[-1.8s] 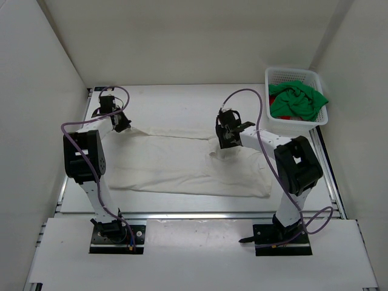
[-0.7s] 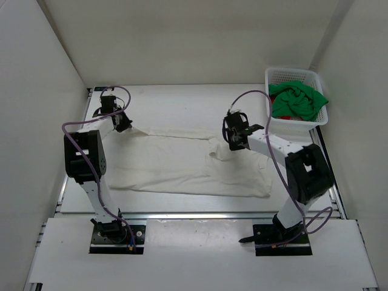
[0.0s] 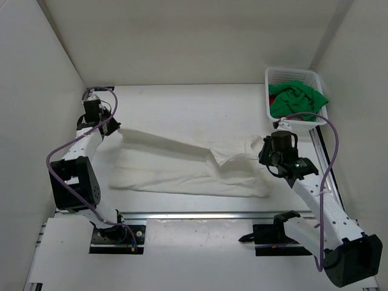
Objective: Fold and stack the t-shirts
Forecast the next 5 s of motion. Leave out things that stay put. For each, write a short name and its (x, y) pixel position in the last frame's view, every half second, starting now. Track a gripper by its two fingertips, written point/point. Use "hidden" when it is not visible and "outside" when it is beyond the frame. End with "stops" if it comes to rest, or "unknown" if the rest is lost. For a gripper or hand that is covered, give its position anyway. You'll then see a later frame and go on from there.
robot's left gripper: (118, 126)/(118, 126) (119, 143)/(119, 143) (118, 142)/(121, 139) (167, 144)/(170, 143) (174, 156)/(177, 155) (174, 155)/(177, 154) (173, 152)/(176, 151) (183, 155)/(187, 154) (196, 153)/(199, 153) (184, 154)/(187, 153) (181, 154)/(183, 153)
robot's right gripper: (260, 154)/(262, 155) (262, 172)/(264, 172) (261, 172)/(266, 172) (225, 181)/(228, 180) (219, 184)/(225, 182) (222, 183)/(223, 183) (213, 182)/(215, 181) (231, 162)/(233, 161) (249, 154)/(254, 154) (264, 162)/(265, 162) (262, 158)/(268, 160)

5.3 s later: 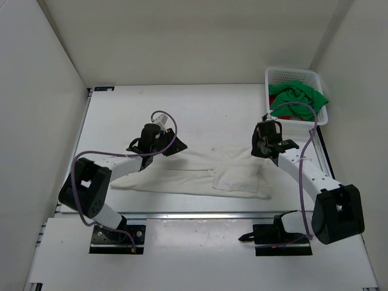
white t-shirt: (192, 170) (181, 153) (175, 140) (175, 136) (179, 137) (193, 141) (212, 146) (211, 148) (210, 154) (210, 142) (210, 133)
robot's left gripper: (183, 147)/(186, 146) (183, 147)/(186, 147) (167, 157)/(171, 156) (153, 152)/(156, 151) (153, 152)/(157, 151) (171, 166)/(176, 166) (176, 194)/(185, 196) (186, 199)/(191, 201) (180, 205)/(180, 205) (183, 162)/(183, 162) (188, 133)/(188, 133)
robot's right gripper: (255, 151)/(256, 152) (229, 156)/(230, 156) (195, 98)/(203, 98) (186, 167)/(191, 166) (167, 166)/(168, 166) (227, 162)/(234, 166) (237, 182)/(246, 186) (241, 200)/(246, 202) (232, 215)/(233, 215) (239, 171)/(240, 171) (237, 138)/(238, 139)

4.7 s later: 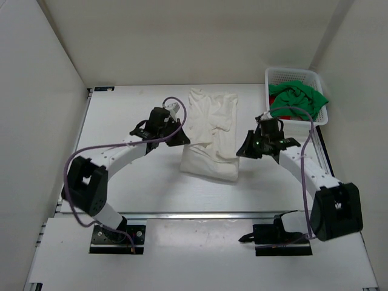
white t-shirt: (210, 135) (210, 131) (210, 128) (210, 127) (209, 131) (208, 133) (208, 133) (208, 133) (208, 133) (206, 139) (200, 158)
robot's left gripper: (189, 141)/(189, 141) (187, 131)/(187, 131) (181, 123)/(187, 121) (199, 148)/(200, 148) (192, 161)/(194, 161) (197, 147)/(200, 146) (185, 134)/(187, 132) (177, 142)/(182, 139) (173, 164)/(187, 161) (183, 164)/(183, 164) (170, 197)/(170, 197)
robot's right gripper: (238, 154)/(239, 154) (237, 137)/(238, 138) (235, 128)/(240, 130) (217, 136)/(218, 136) (210, 134)/(211, 134) (220, 135)/(221, 135) (229, 165)/(230, 165) (232, 160)/(237, 162) (229, 172)/(235, 174) (230, 173)/(231, 174) (225, 204)/(226, 204)

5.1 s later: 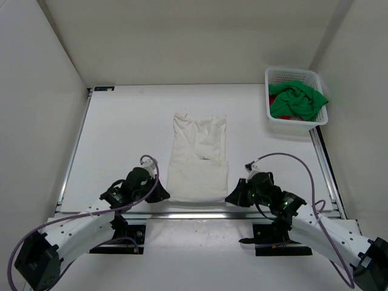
white t-shirt: (199, 158) (198, 139) (198, 127) (197, 132) (196, 136) (196, 138) (196, 140) (189, 140) (157, 134) (120, 129) (122, 116)
robot's left gripper: (169, 195)/(169, 195) (171, 124)/(171, 124) (165, 112)/(172, 108) (187, 129)/(192, 127) (176, 160)/(180, 158) (175, 126)/(179, 123) (161, 131)/(166, 125) (164, 138)/(172, 133) (188, 133)/(188, 133) (101, 139)/(101, 139) (108, 126)/(108, 126)
robot's right gripper: (226, 200)/(227, 200) (228, 126)/(229, 126) (223, 103)/(229, 105) (217, 132)/(218, 132) (223, 152)/(224, 153) (212, 122)/(212, 122) (214, 125)/(215, 126) (211, 116)/(218, 117) (217, 127)/(224, 129) (212, 130)/(217, 132) (201, 146)/(206, 146)

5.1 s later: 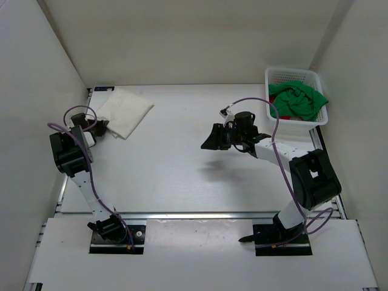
white t-shirt: (123, 112) (122, 113) (122, 113) (119, 113) (107, 112) stops
green t-shirt: (297, 101) (297, 101) (297, 101) (297, 101) (297, 101) (297, 101) (297, 101) (296, 100) (286, 107) (253, 135) (220, 164)
robot's left gripper: (107, 123)/(107, 122) (94, 124)/(98, 109) (156, 105)/(157, 105) (144, 108)/(145, 107) (139, 101)/(142, 98) (201, 123)/(206, 122) (207, 169)/(212, 169) (203, 166)/(208, 166) (202, 165)/(207, 165) (183, 138)/(187, 138) (149, 138)/(154, 135)
robot's right gripper: (202, 146)/(207, 147) (198, 152)/(206, 152) (204, 150)/(205, 150) (209, 148)/(209, 148) (210, 140)/(211, 140) (277, 84)/(279, 85) (289, 97)/(296, 101) (289, 102)/(294, 105) (294, 90)/(295, 91) (261, 50)/(263, 50) (233, 125)/(236, 126)

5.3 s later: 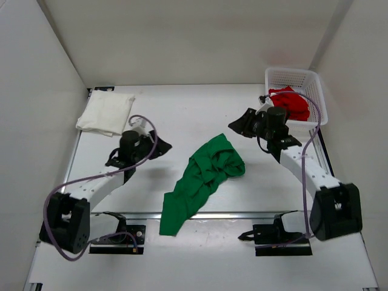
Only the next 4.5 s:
green t-shirt: (201, 181) (201, 181) (201, 181) (200, 180) (199, 179) (198, 179) (199, 176) (193, 151) (194, 135) (184, 143)
robot's left gripper: (165, 148)/(171, 146) (192, 155)/(199, 156) (203, 169)/(210, 170) (209, 171)/(211, 171) (194, 138)/(194, 138) (171, 150)/(171, 150) (179, 143)/(179, 143) (158, 102)/(158, 102) (149, 104)/(149, 104) (139, 94)/(139, 94)
robot's right gripper: (230, 125)/(233, 126) (228, 176)/(232, 177) (232, 178)/(237, 178) (233, 176)/(238, 177) (230, 163)/(238, 165) (224, 148)/(235, 150) (222, 142)/(223, 142) (245, 91)/(247, 91) (224, 42)/(226, 41) (208, 86)/(216, 85)

